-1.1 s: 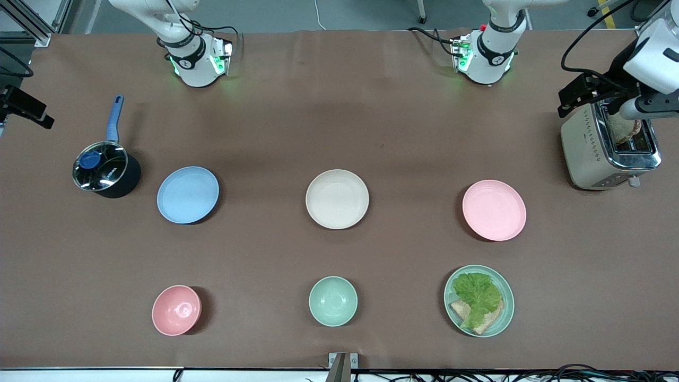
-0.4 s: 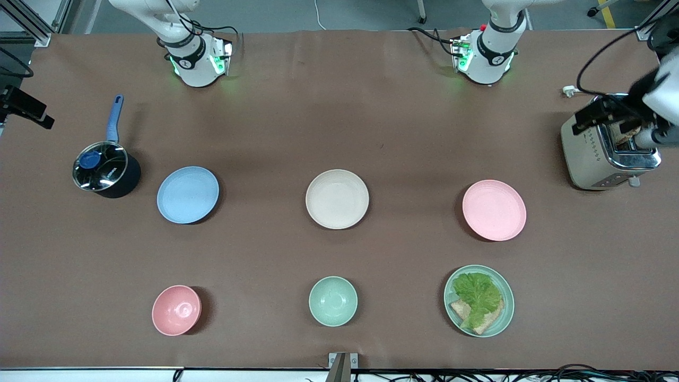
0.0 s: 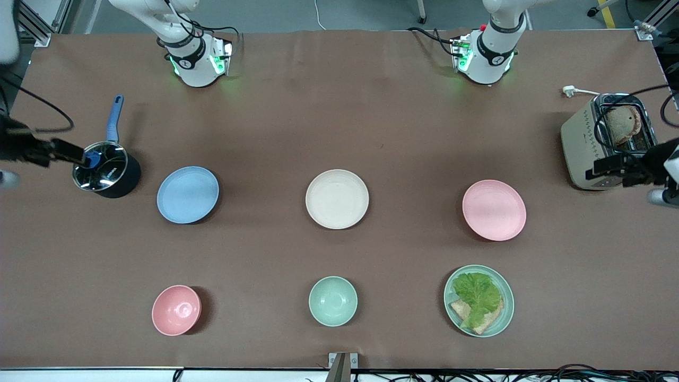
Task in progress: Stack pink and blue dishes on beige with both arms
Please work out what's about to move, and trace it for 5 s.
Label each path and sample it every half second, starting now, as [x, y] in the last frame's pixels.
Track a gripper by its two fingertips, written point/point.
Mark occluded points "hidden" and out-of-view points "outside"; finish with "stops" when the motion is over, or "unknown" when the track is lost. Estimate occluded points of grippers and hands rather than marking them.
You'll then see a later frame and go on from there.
blue plate: [188, 195] [188, 195] [188, 195] [186, 196] [174, 199] [162, 203] [194, 208] [228, 201] [268, 194] [311, 190] [327, 192]
pink plate: [494, 210] [494, 210] [494, 210] [488, 210] [452, 208] [415, 205] [371, 198] [348, 195] [340, 196] stops
robot's left gripper: [587, 176]/[621, 183] [555, 207]/[579, 218] [524, 216]/[541, 224] [516, 217]/[523, 221] [504, 219]/[505, 220] [453, 211]/[454, 212] [396, 194]/[398, 194] [374, 193]/[375, 193] [363, 196]/[374, 196] [421, 218]/[456, 215] [493, 181]/[539, 180]
robot's right gripper: [50, 163]/[87, 163] [106, 206]/[134, 201] [137, 211]/[157, 203] [156, 205]/[170, 199] [165, 199]/[166, 198] [134, 202]/[136, 202] [166, 206]/[167, 206] [197, 198]/[199, 198] [244, 187]/[246, 187] [286, 183]/[288, 183] [311, 186]/[313, 186]

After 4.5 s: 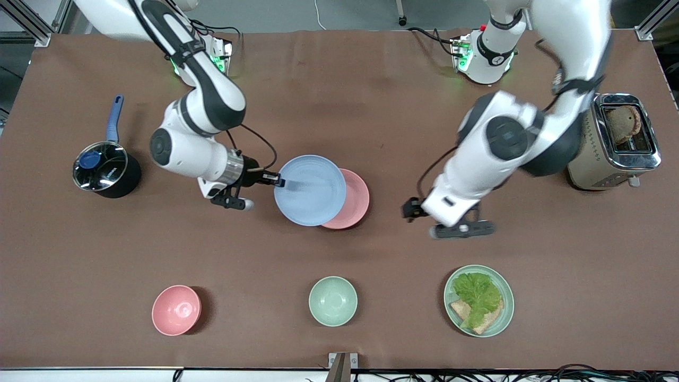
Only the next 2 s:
blue plate: [310, 190] [325, 192] [338, 194] stops
robot's left gripper: [411, 219]/[445, 216] [487, 185]/[533, 183] [540, 143]/[588, 144] [557, 110]/[605, 108] [566, 105]/[616, 105]
robot's right gripper: [282, 183]/[284, 183] [310, 185]/[312, 185] [311, 185]/[315, 186] [275, 194]/[296, 197] [138, 183]/[170, 191]

